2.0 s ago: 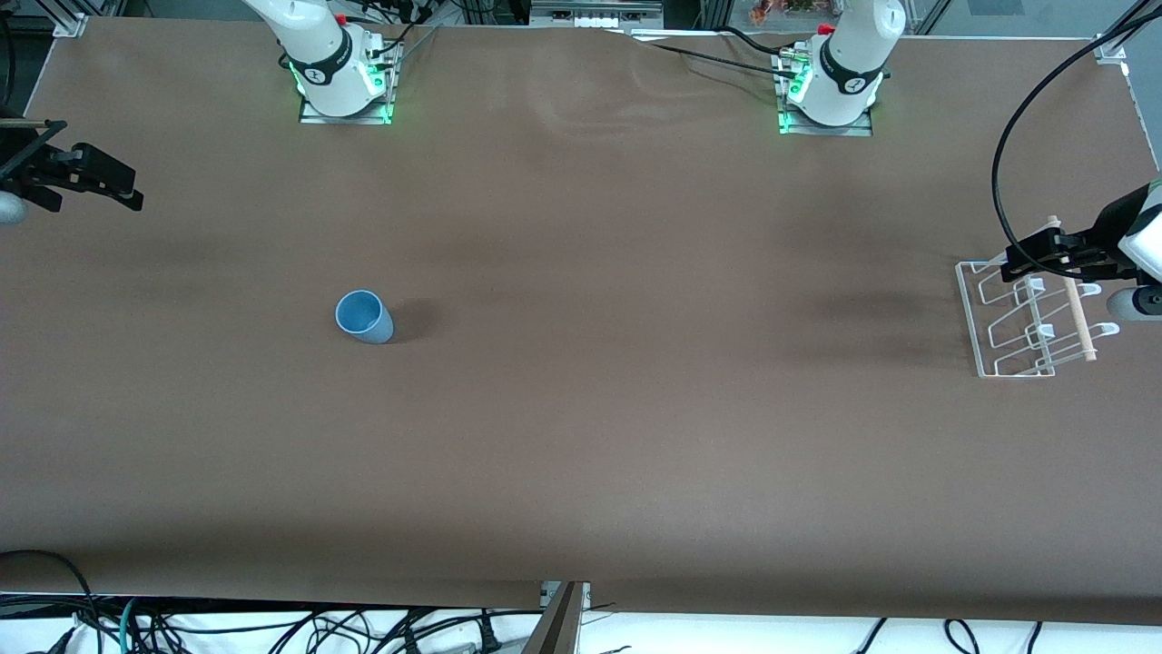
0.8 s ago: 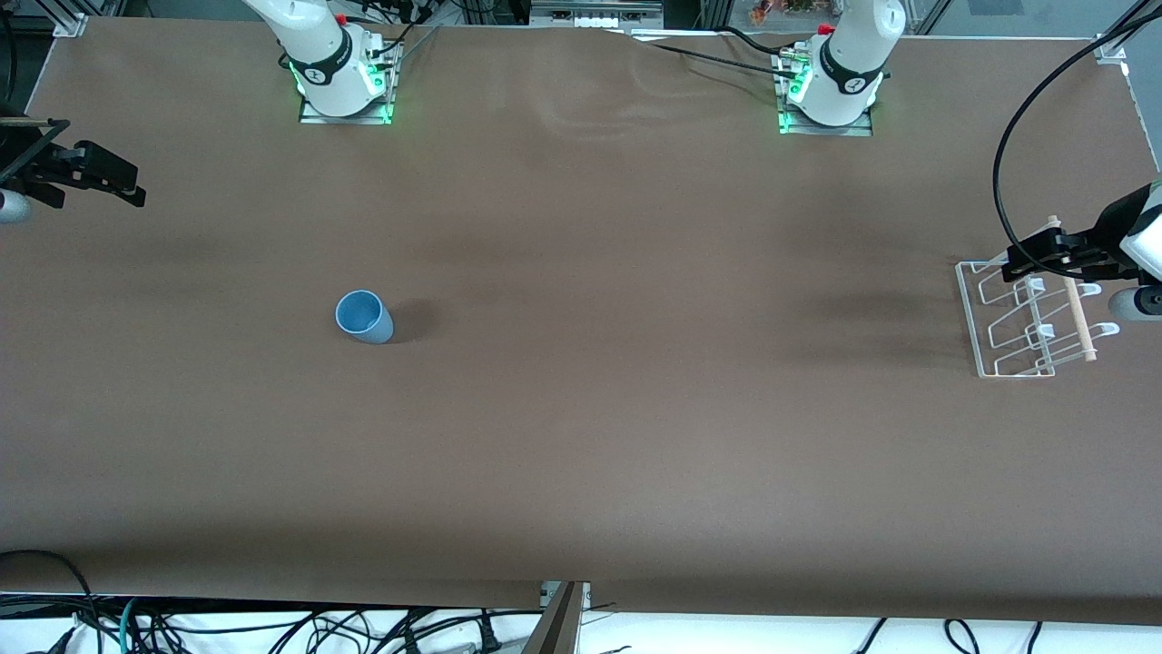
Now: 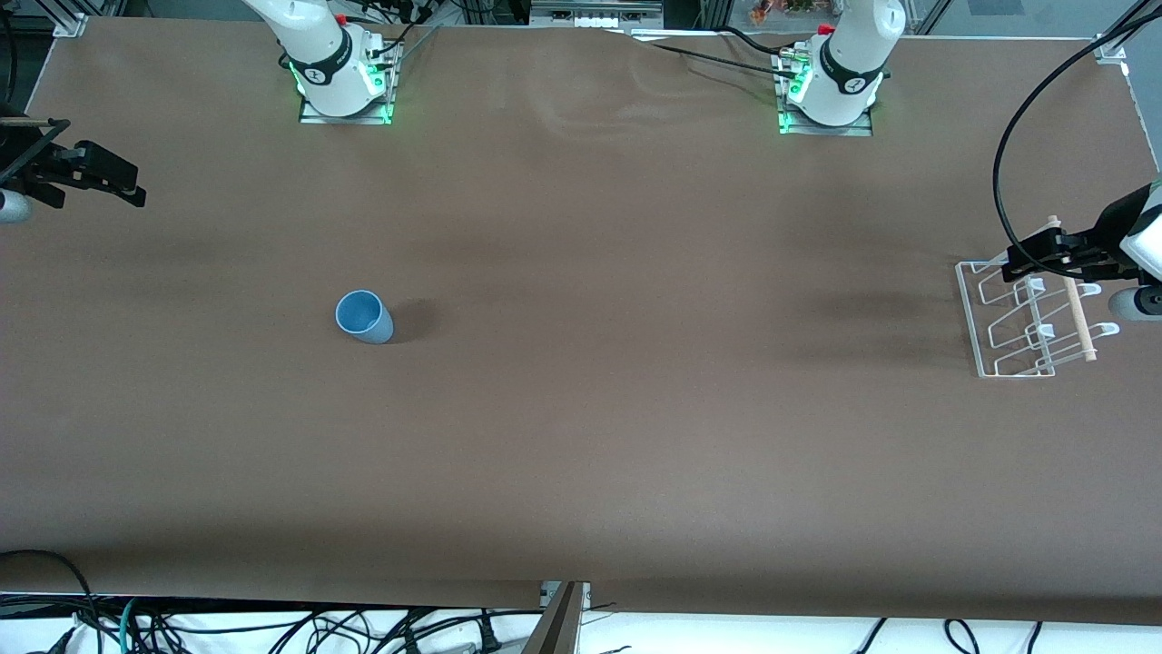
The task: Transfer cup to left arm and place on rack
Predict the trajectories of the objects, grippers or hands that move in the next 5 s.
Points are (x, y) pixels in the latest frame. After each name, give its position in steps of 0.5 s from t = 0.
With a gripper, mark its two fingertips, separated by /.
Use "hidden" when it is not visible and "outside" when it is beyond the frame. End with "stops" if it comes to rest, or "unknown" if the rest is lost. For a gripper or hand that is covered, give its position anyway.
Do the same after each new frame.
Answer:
blue plastic cup: (365, 316) (365, 316) (365, 316) (365, 316) (365, 316) (364, 315) (364, 314) (369, 309) (443, 299) (550, 290) (619, 272)
robot's left gripper: (1007, 274)/(1080, 274) (1002, 274)/(1074, 275) (992, 272)/(1062, 275) (963, 272)/(1027, 289) (958, 269)/(1020, 292) (945, 262)/(1000, 299) (924, 257)/(969, 305) (877, 242)/(902, 305) (837, 250)/(844, 318) (784, 266)/(784, 332) (723, 280)/(723, 342)
robot's right gripper: (65, 201)/(140, 200) (75, 197)/(149, 196) (186, 236)/(248, 227) (271, 307)/(327, 299) (304, 315)/(354, 307) (325, 315)/(357, 310) (341, 315)/(343, 314) (337, 312)/(340, 311) (427, 295)/(429, 295) (524, 288)/(526, 288) (596, 270)/(598, 271)

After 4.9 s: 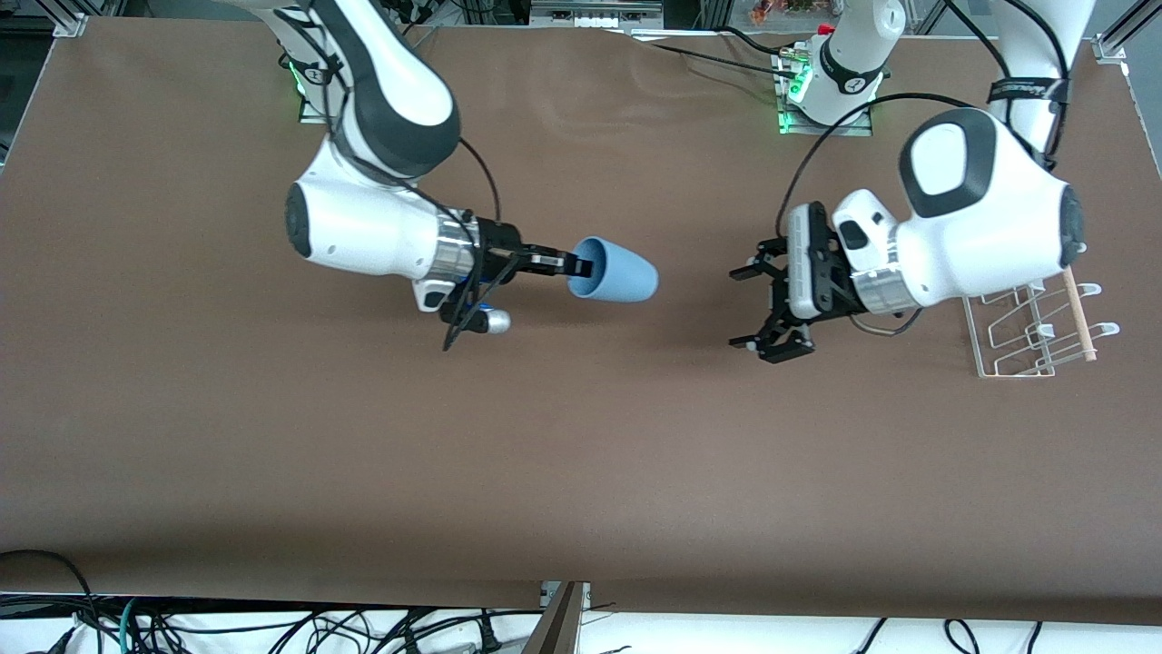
blue plastic cup: (614, 271) (664, 287) (680, 285) (682, 285) (736, 295) (840, 314) (948, 330) (1055, 340) (1106, 344) stops
robot's left gripper: (730, 280)/(731, 342) (698, 274)/(697, 333) (678, 262)/(679, 322) (671, 274)/(675, 326) (675, 279)/(680, 326) (783, 299)/(789, 347) (952, 314)/(964, 359) (1092, 318)/(1111, 365) outside (1142, 330)/(1146, 376) (1114, 326)/(1118, 370)
robot's right gripper: (586, 270)/(588, 270) (639, 285)/(641, 285) (657, 286)/(660, 286) (659, 288)/(661, 288) (657, 288)/(667, 288) (639, 283)/(680, 282) (613, 291)/(657, 289) (551, 286)/(601, 280) (413, 274)/(468, 267) (216, 233)/(274, 227) (159, 195)/(229, 187)

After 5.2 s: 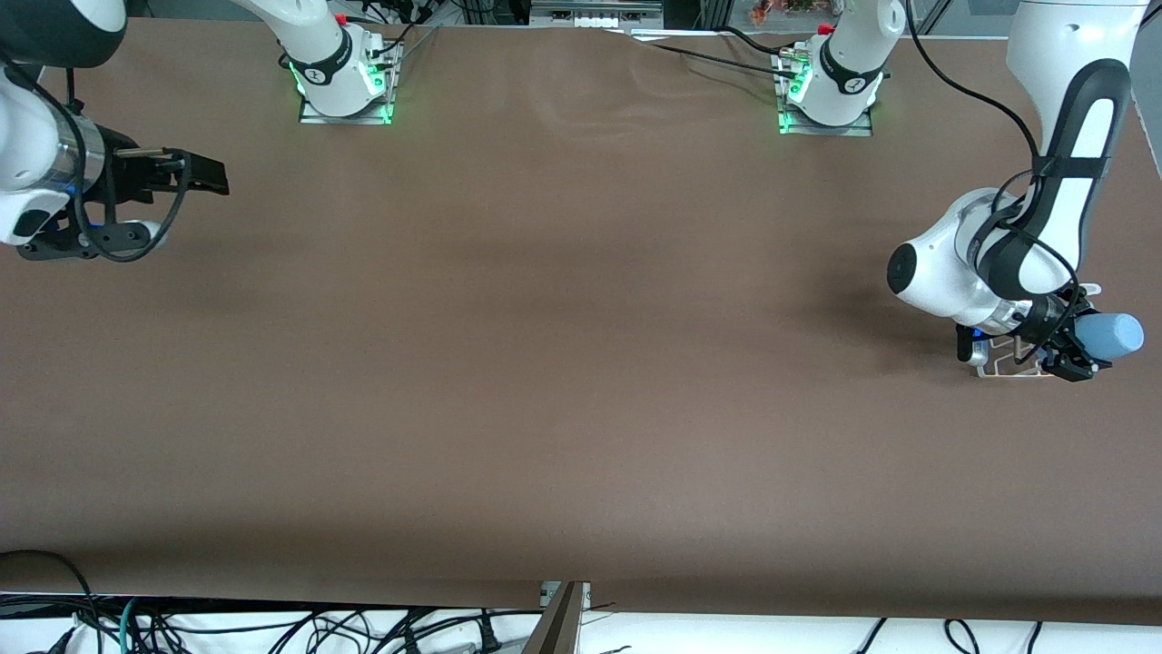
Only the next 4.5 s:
blue plastic cup: (1104, 336) (1096, 332) (1087, 330) (1078, 333) (1034, 343) (1019, 347) hidden (1020, 343) stops
robot's left gripper: (1107, 324)/(1111, 367) (1098, 319)/(1103, 361) (1088, 316)/(1093, 356) (1078, 320)/(1083, 359) (1079, 322)/(1087, 371) (1080, 323)/(1110, 370) (1088, 328)/outside (1039, 323)/(1128, 344) (985, 292)/(1055, 286) (978, 253)/(1049, 247)
robot's right gripper: (153, 195)/(222, 187) (70, 181)/(143, 181) (53, 185)/(127, 188) (67, 195)/(138, 200) (73, 196)/(144, 200) stops

